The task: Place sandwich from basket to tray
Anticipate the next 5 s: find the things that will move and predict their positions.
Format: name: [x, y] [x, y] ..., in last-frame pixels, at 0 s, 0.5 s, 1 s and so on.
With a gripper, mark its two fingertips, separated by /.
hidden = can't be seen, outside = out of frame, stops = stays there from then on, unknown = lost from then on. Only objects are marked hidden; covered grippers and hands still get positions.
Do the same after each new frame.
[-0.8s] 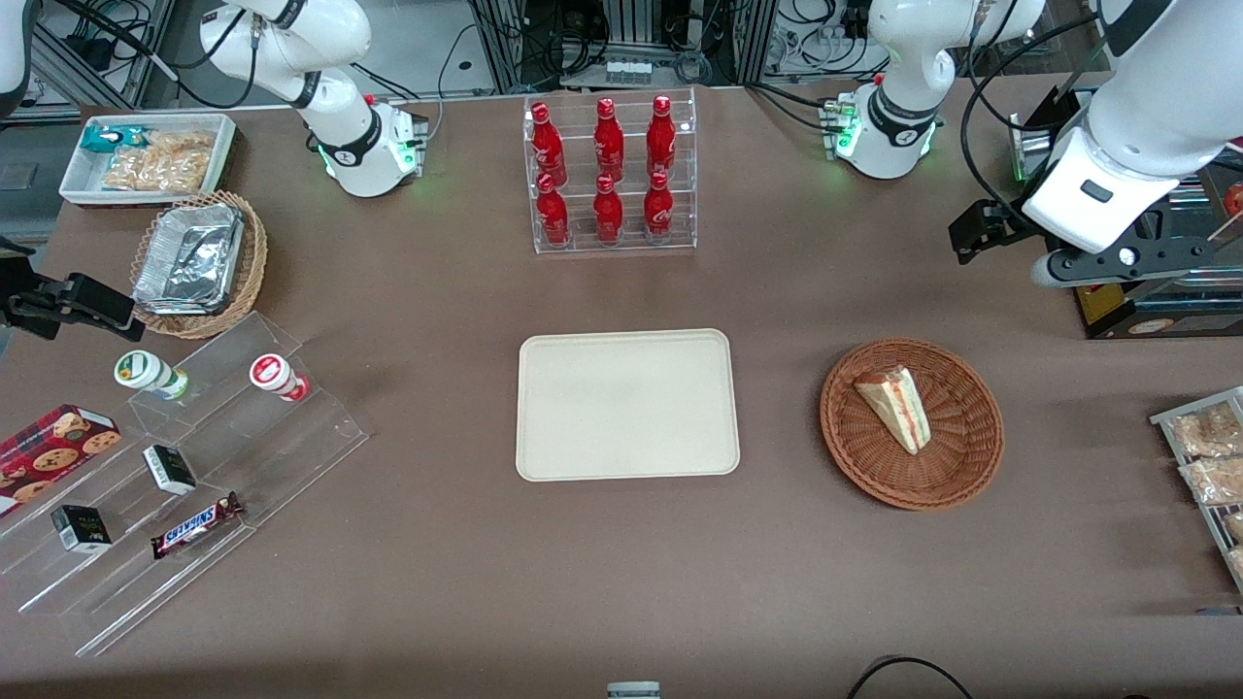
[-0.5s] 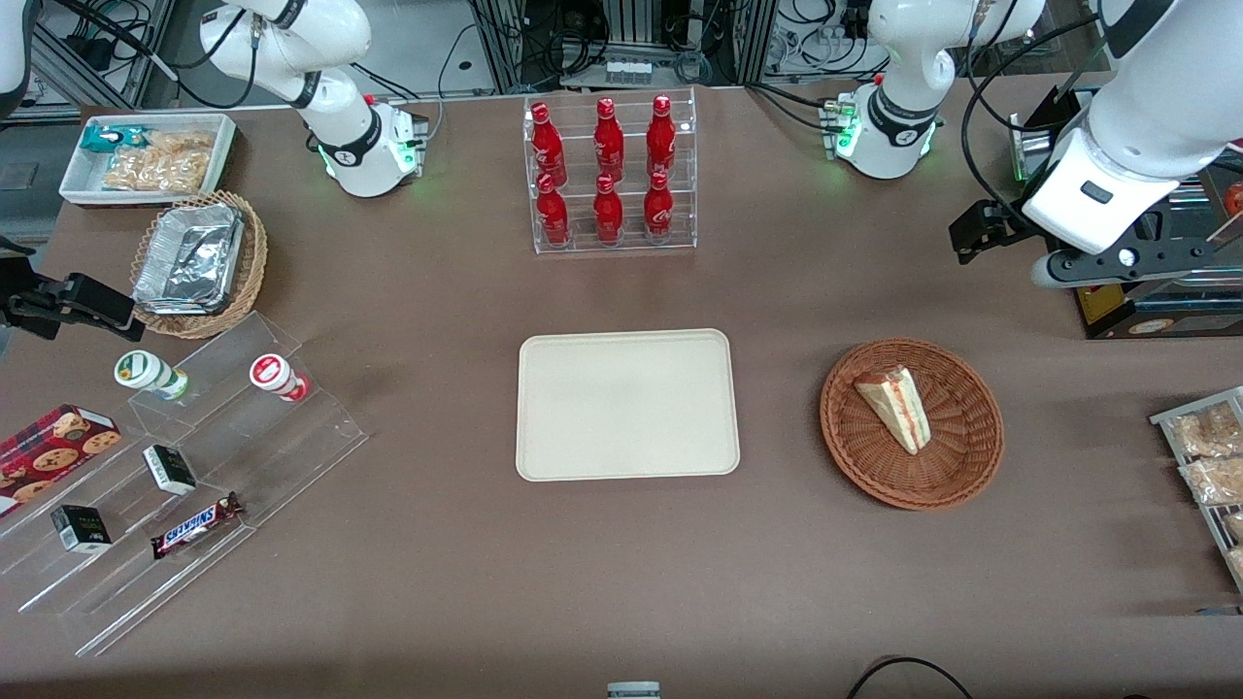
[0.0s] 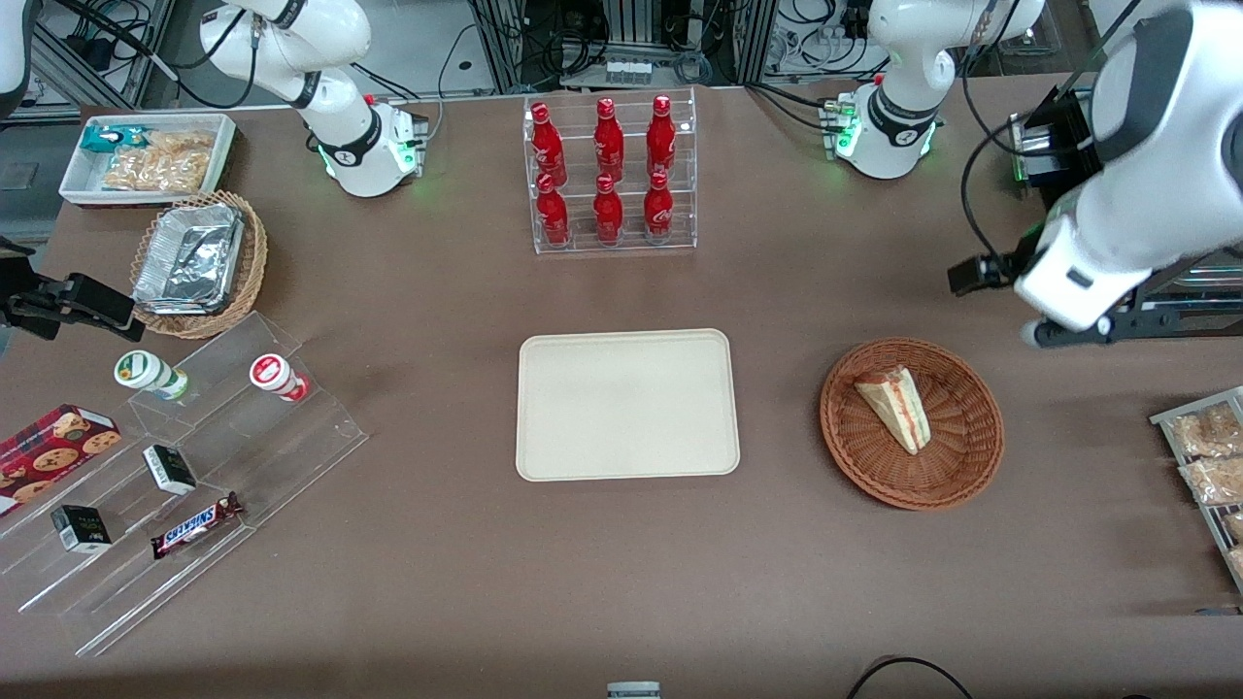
triangular sandwich: [893, 410] [893, 410] [893, 410] [893, 410] [893, 410] [887, 415] [806, 422] [697, 411] [657, 406] [639, 407] [647, 421]
gripper: [960, 289]/[1035, 279] [933, 391]/[987, 364] [899, 413]/[942, 381] [881, 420]/[921, 388] [874, 416]/[903, 391] [881, 413]/[890, 405] [816, 412]/[825, 408] [687, 389]/[696, 388] [636, 378]/[646, 377] [633, 386]/[654, 384] [614, 396]/[667, 388]

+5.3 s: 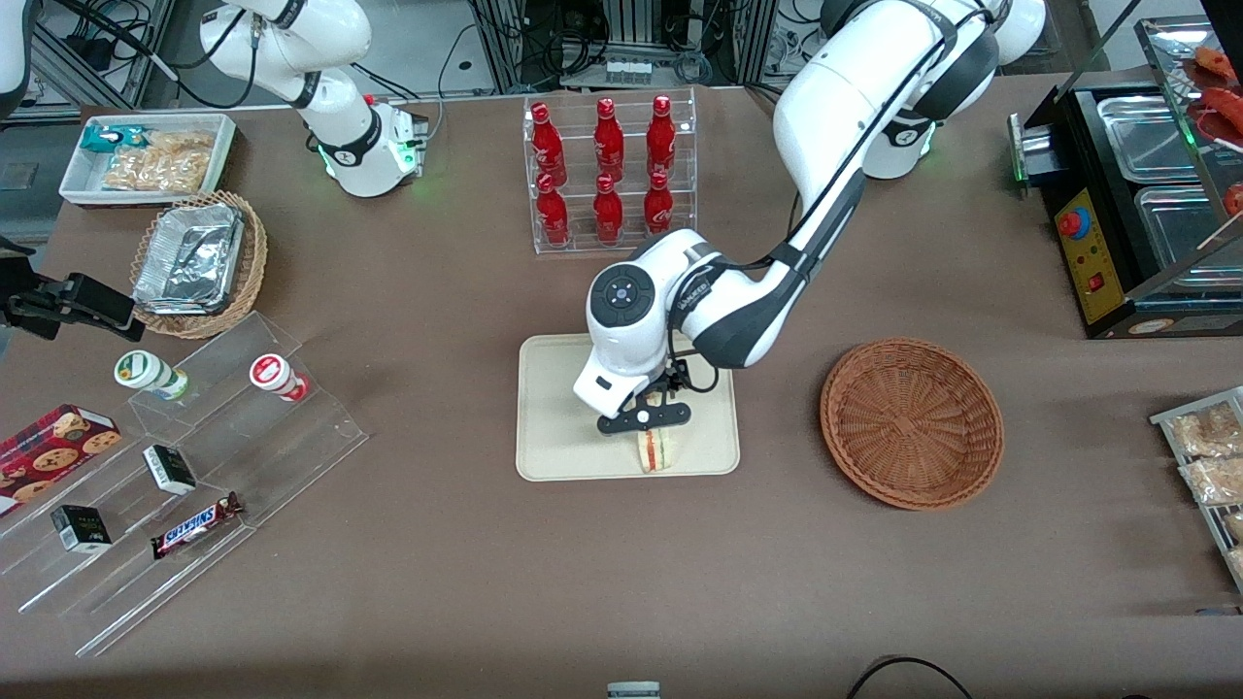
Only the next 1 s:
gripper: [615, 404]/[670, 395] [704, 426]/[764, 405] [890, 400]/[961, 383]

